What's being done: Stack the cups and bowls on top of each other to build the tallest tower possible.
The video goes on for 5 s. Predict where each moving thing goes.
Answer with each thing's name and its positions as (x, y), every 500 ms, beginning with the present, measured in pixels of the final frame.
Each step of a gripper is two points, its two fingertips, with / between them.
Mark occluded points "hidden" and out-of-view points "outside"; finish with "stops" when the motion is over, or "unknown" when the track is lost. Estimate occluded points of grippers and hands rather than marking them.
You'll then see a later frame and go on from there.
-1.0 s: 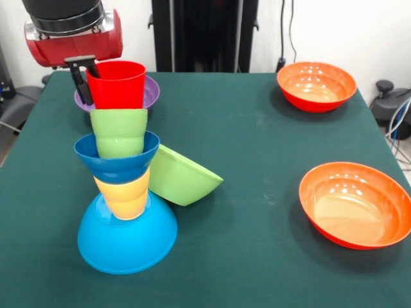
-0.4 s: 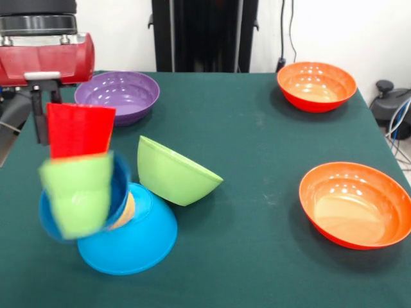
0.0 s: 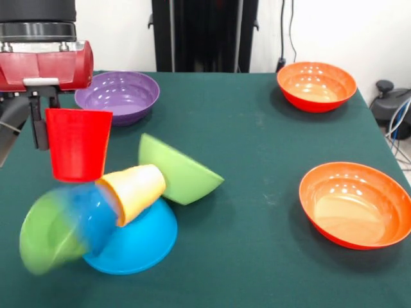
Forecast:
red cup: (78, 145) (92, 144) (106, 145) (128, 157) (162, 174) (170, 179) (187, 201) (195, 206) (192, 207) (186, 207) (184, 208)
green cup: (53, 232) (5, 262) (1, 233) (3, 213) (8, 202) (9, 197) (12, 192) (15, 186) (17, 183) stops
small dark blue bowl: (82, 219) (155, 285) (175, 265) (175, 253) stops
yellow cup: (130, 193) (119, 189) (121, 192) (118, 188) hidden hidden hidden (137, 124) hidden hidden hidden
green bowl: (178, 170) (176, 171) (176, 171) (176, 169) (179, 161) (186, 160) (181, 164) (174, 166) (179, 167) stops
gripper: (54, 147)/(54, 147) (70, 146)/(70, 146) (81, 145)/(81, 145) (108, 162)/(108, 162) (149, 179)/(149, 179) (153, 184)/(153, 184) (164, 186)/(160, 187) (180, 184)/(155, 190) (180, 184)/(154, 190) (171, 183)/(146, 189) (167, 186)/(141, 192)

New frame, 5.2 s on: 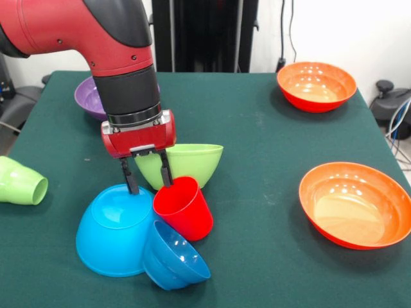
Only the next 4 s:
red cup: (184, 208) (183, 209) (183, 209) (183, 209) (186, 209) (201, 211) stops
gripper: (167, 186)/(141, 191) (166, 187)/(140, 192) (166, 187)/(140, 192) (166, 187)/(140, 192) (154, 186)/(129, 190) (137, 172)/(112, 177) (147, 152)/(122, 159) (161, 146)/(135, 154) (169, 144)/(143, 153)

